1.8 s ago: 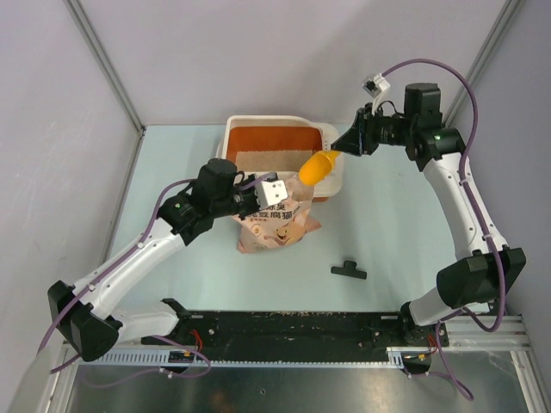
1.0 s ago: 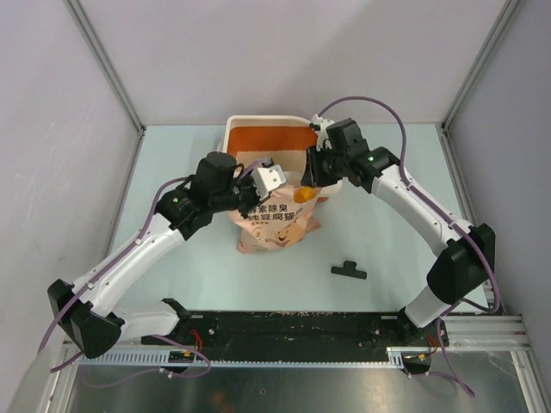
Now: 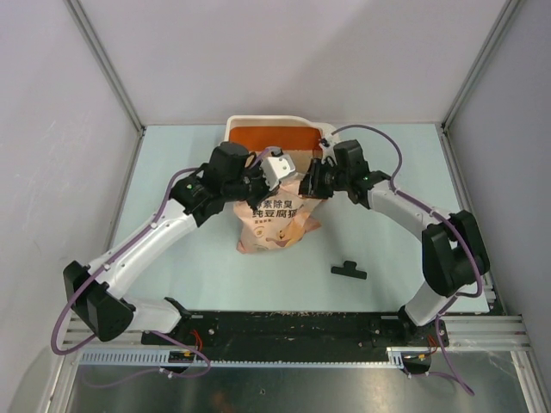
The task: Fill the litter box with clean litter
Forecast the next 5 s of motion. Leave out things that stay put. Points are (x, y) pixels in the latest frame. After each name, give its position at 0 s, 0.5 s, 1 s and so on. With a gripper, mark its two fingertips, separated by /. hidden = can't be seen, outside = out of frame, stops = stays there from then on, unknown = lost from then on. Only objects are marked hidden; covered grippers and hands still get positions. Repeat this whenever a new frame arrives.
yellow plastic scoop: hidden (313, 185) (312, 183) (313, 184) (314, 183) (320, 170) (328, 156) (314, 144) (282, 136) (277, 146) (282, 132)
robot's right gripper: (293, 193)/(298, 194) (320, 171)/(322, 174) (323, 170)/(325, 173) (322, 168)/(323, 171) (326, 165)/(328, 168) (322, 166)/(323, 169) (347, 149)/(347, 153) (348, 120)/(349, 124) (303, 117)/(307, 119) (309, 133)/(312, 136) (301, 105)/(306, 105)

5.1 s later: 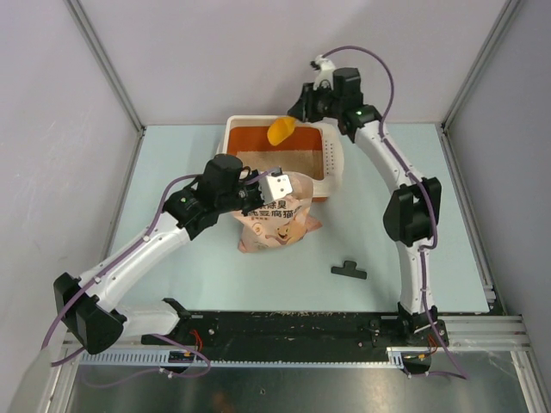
yellow plastic scoop: (282, 130) (305, 138) (312, 176) (305, 186) (305, 195) (300, 196) (291, 193) (310, 186) (310, 183) (308, 183) (314, 176)
robot's right gripper: (291, 112)/(296, 111) (339, 96)/(344, 94) (325, 153)/(329, 152) (304, 170)/(310, 169) (301, 188)/(307, 187) (291, 198)/(296, 198) (287, 184)/(290, 186) (323, 170)/(324, 173) (325, 164)/(326, 167) (325, 164)/(326, 167) (335, 159)/(336, 163)

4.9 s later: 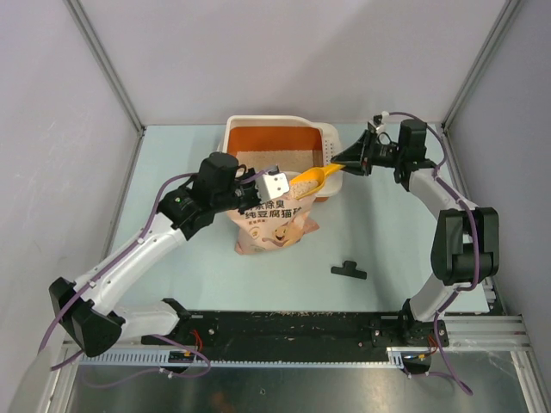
yellow plastic scoop: (313, 180) (321, 159) (330, 137) (298, 130) (310, 132) (336, 156) (361, 186) (372, 218) (365, 237) (377, 232) (377, 233)
robot's left gripper: (266, 190)/(266, 190) (267, 189)/(267, 189) (268, 188)/(268, 188) (263, 191)/(263, 191) (264, 193)/(264, 193) (266, 195)/(266, 195) (269, 197)/(269, 197) (270, 198)/(270, 198) (268, 201)/(268, 201) stops
robot's right gripper: (332, 160)/(333, 164) (343, 148)/(344, 152) (354, 121)/(356, 124) (318, 108)/(321, 110) (310, 126)/(314, 127) (307, 124)/(312, 121) (410, 137)/(415, 139) (388, 201)/(391, 204) (379, 217)/(385, 227) (414, 208)/(430, 228) (339, 188)/(358, 189)

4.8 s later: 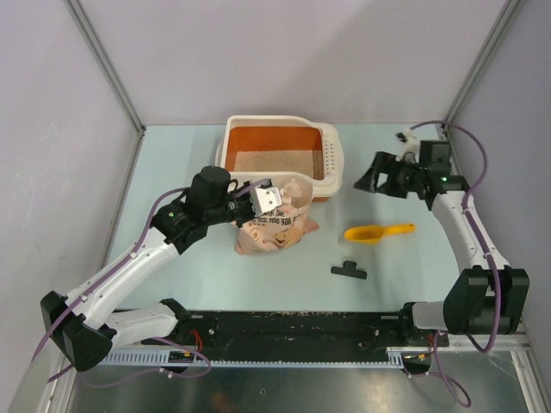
pink cat litter bag: (275, 218) (275, 218) (276, 218) (282, 222) (292, 226) (291, 226) (290, 225) (289, 224) (288, 223) stops
robot's left gripper: (267, 204)/(267, 204) (267, 204)/(267, 204) (268, 204)/(268, 204) (274, 208)/(274, 208) (278, 209)/(278, 209) (279, 209)/(279, 209) (279, 209)/(279, 209) (278, 209)/(278, 209) (279, 186)/(283, 198) (280, 148)/(283, 153) (298, 174)/(298, 175)
robot's right gripper: (356, 186)/(377, 189) (312, 188)/(329, 187) (310, 194)/(318, 193) (319, 201)/(319, 201) (342, 194)/(353, 187) (330, 230)/(337, 213) (312, 227)/(316, 211) (309, 222)/(312, 213) (308, 214)/(309, 213) (308, 211)/(309, 210) (309, 210)/(310, 209)

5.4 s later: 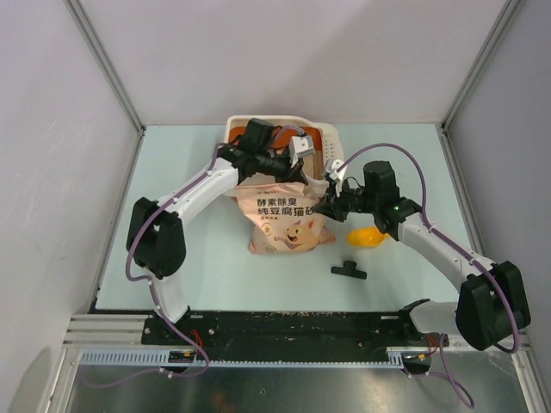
robot's left gripper: (308, 184)/(308, 184) (315, 190)/(315, 190) (315, 190)/(315, 191) (304, 184)/(304, 184) (304, 189)/(304, 189) (299, 190)/(299, 190) (254, 170)/(259, 176) (233, 191)/(241, 205) (264, 199)/(265, 203) (253, 213)/(253, 213) (252, 209)/(252, 209)
robot's right gripper: (313, 208)/(313, 207) (315, 208)/(320, 199) (309, 206)/(313, 194) (306, 206)/(307, 193) (305, 207)/(303, 193) (306, 203)/(305, 197) (311, 192)/(311, 192) (309, 193)/(309, 193) (311, 195)/(311, 195) (313, 207)/(313, 207) (309, 209)/(310, 201)

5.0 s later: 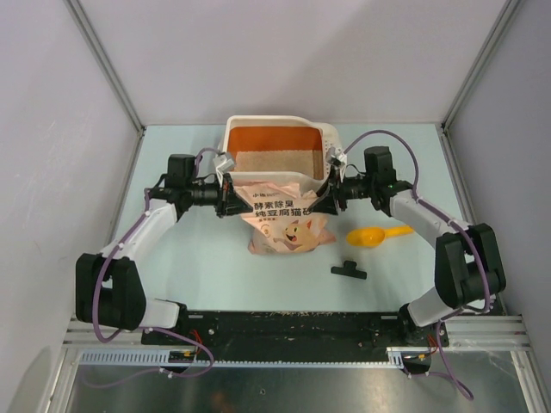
pink cat litter bag: (287, 218) (287, 217) (287, 216) (288, 218) (292, 224) (294, 233) (295, 232) stops
robot's left gripper: (252, 208)/(252, 208) (252, 208)/(252, 208) (252, 208)/(252, 208) (254, 209)/(254, 209) (257, 212)/(257, 212) (259, 224)/(259, 224) (259, 225)/(259, 225) (261, 201)/(265, 225) (286, 217)/(282, 237) (285, 219)/(282, 232) (258, 192)/(267, 219)
robot's right gripper: (308, 209)/(310, 200) (300, 207)/(301, 197) (298, 204)/(298, 203) (299, 203)/(299, 203) (305, 213)/(305, 213) (315, 238)/(315, 238) (316, 238)/(316, 238) (311, 230)/(311, 230) (313, 233)/(313, 233) (314, 231)/(314, 231) (318, 224)/(318, 224)

